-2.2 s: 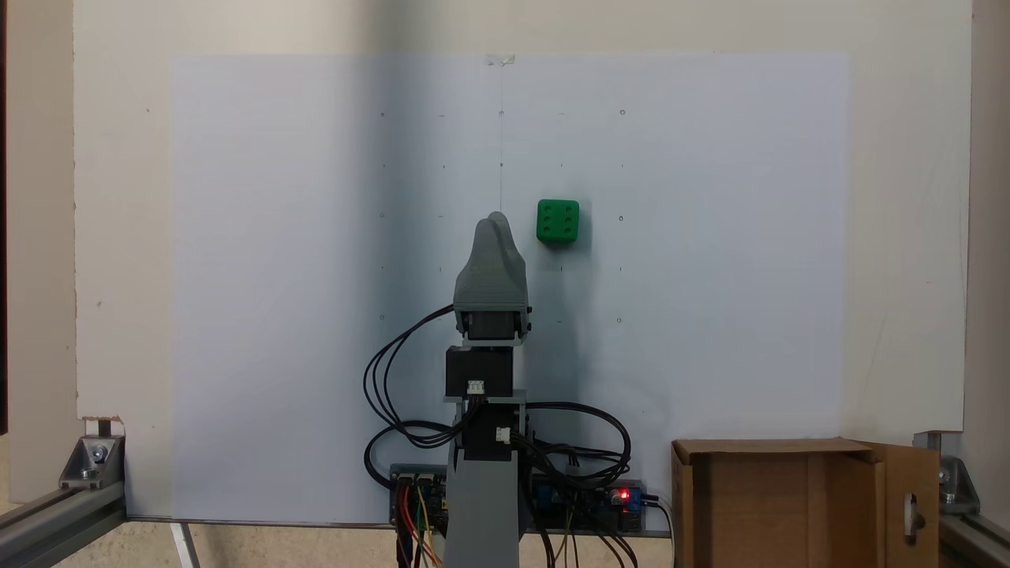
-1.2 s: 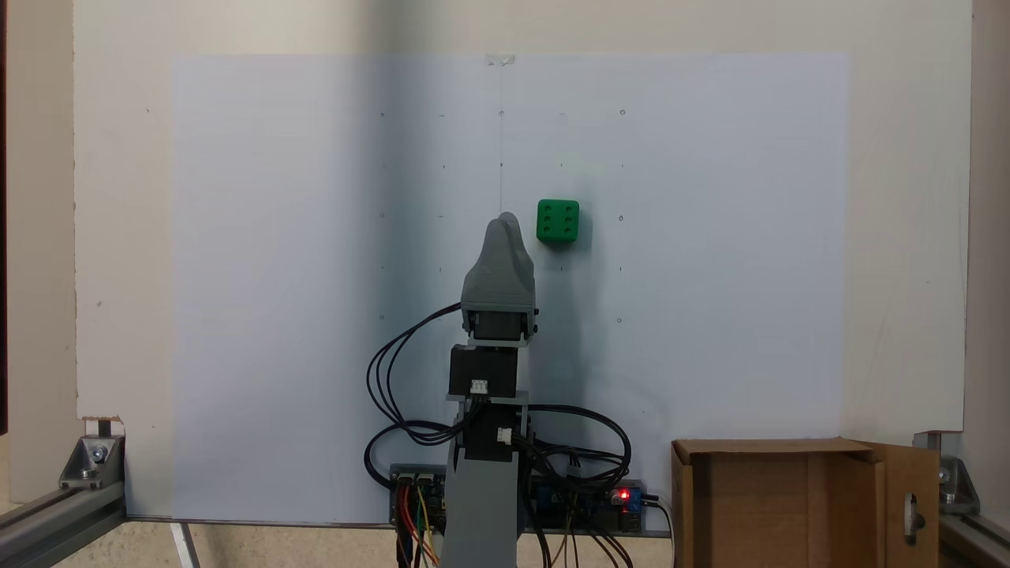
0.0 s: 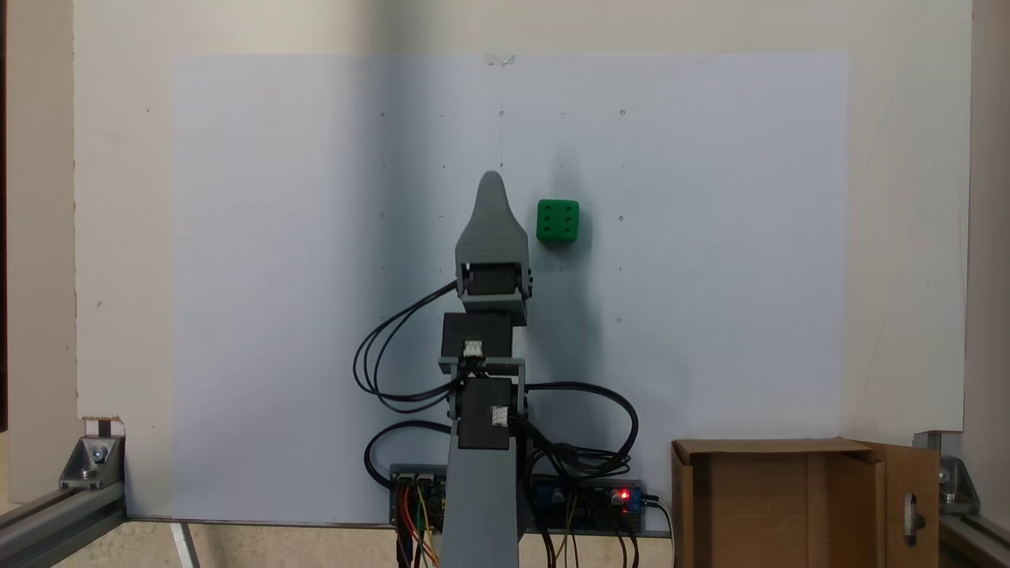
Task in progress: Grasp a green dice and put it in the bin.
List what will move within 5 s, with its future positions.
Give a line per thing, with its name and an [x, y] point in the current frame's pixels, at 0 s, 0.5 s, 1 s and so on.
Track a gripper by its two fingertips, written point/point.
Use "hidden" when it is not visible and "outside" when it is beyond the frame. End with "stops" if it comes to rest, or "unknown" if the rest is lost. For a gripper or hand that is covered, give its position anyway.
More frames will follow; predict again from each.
gripper: [490, 165]/[496, 199] [494, 177]/[494, 231] [498, 271]/[495, 335] [524, 248]/[512, 314] [556, 210]/[544, 277] [556, 209]/[550, 279] [548, 203]/[544, 270] [550, 182]/[545, 247] [562, 181]/[552, 245] [561, 188]/[551, 249] [565, 188]/[555, 247]

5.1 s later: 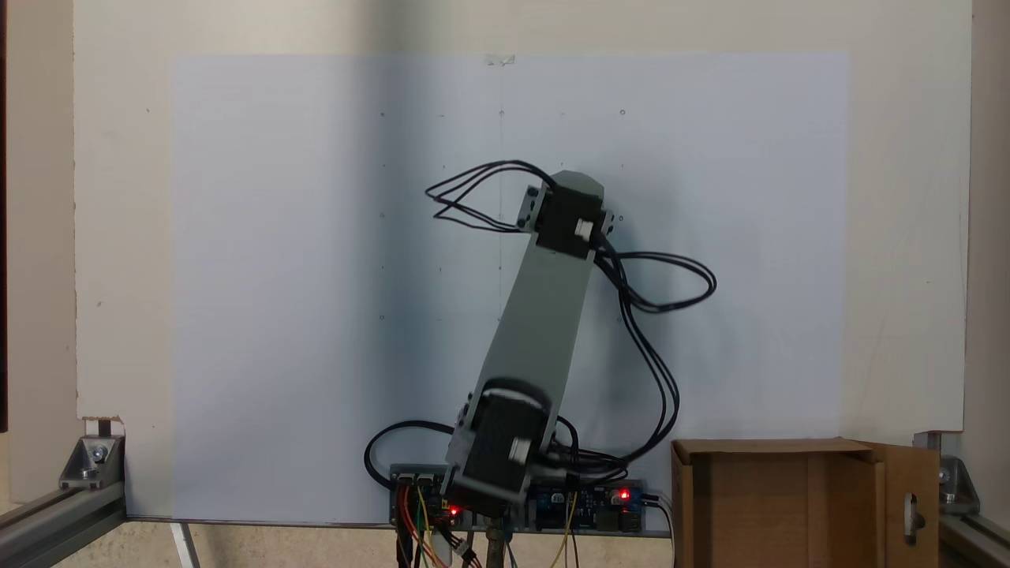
gripper: [564, 189]/[554, 247] [560, 200]/[551, 251] [552, 221]/[548, 249] [563, 197]/[557, 227] [553, 195]/[547, 231] [698, 253]/[672, 281] [852, 381]/[813, 393] [861, 508]/[818, 506] [855, 514]/[813, 512] [844, 509]/[802, 508] [881, 515]/[800, 512]

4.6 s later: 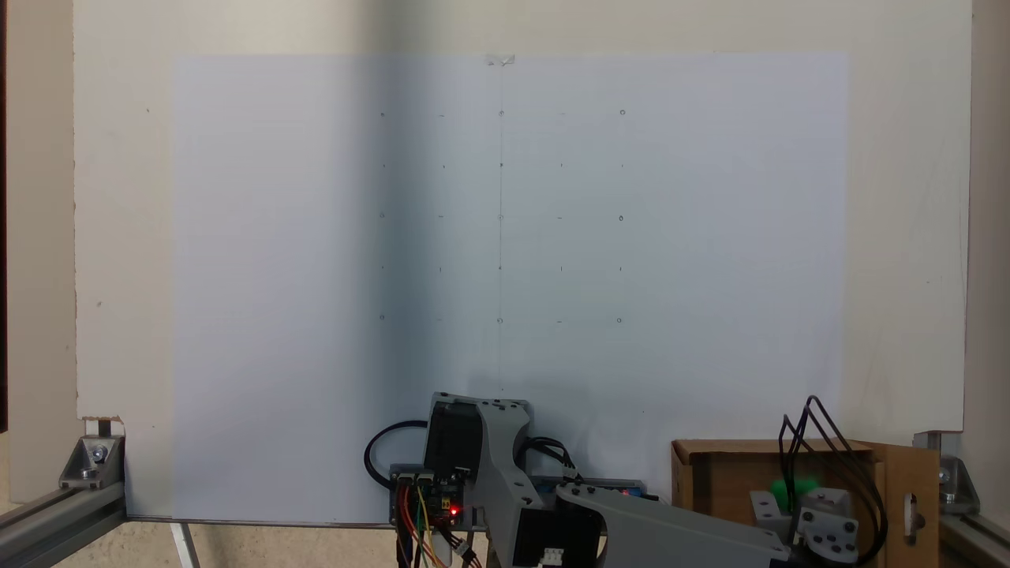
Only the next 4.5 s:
green dice: [795, 500] hidden hidden [731, 535] stops
gripper: [853, 510]/[800, 508] [884, 502]/[802, 501] [883, 306]/[798, 331] [657, 66]/[622, 137] [486, 40]/[486, 115] [489, 16]/[489, 85] [493, 59]/[493, 115] [495, 123]/[495, 162] [496, 172]/[496, 204] [497, 222]/[497, 254]

